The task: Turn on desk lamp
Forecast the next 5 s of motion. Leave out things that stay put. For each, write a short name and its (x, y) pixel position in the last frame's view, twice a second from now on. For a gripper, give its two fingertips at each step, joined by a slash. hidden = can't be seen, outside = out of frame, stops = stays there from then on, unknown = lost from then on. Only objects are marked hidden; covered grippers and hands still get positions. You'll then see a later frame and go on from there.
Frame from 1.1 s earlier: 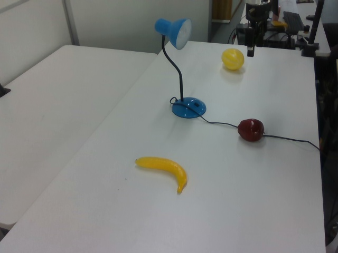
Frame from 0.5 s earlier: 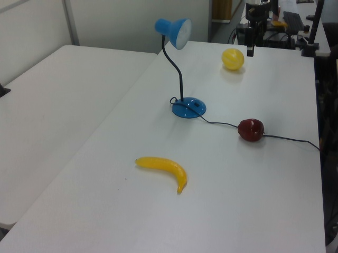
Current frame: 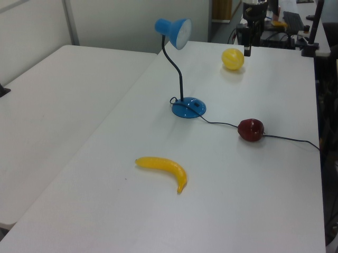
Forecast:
gripper: (256, 47)/(247, 56) (249, 55)/(245, 59) (235, 66)/(235, 66) (220, 77)/(220, 77) (203, 95)/(203, 95) (197, 97)/(197, 97) (196, 100)/(196, 100) (196, 103)/(196, 103) (195, 103)/(195, 103) (194, 102)/(194, 103) (194, 93)/(194, 93)

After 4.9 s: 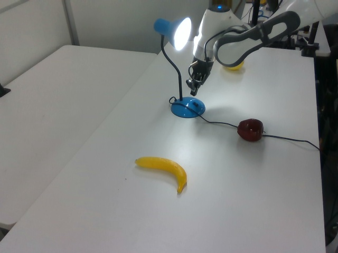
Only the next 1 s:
gripper: (193, 95)/(193, 95) (213, 79)/(212, 80) (242, 59)/(234, 64)

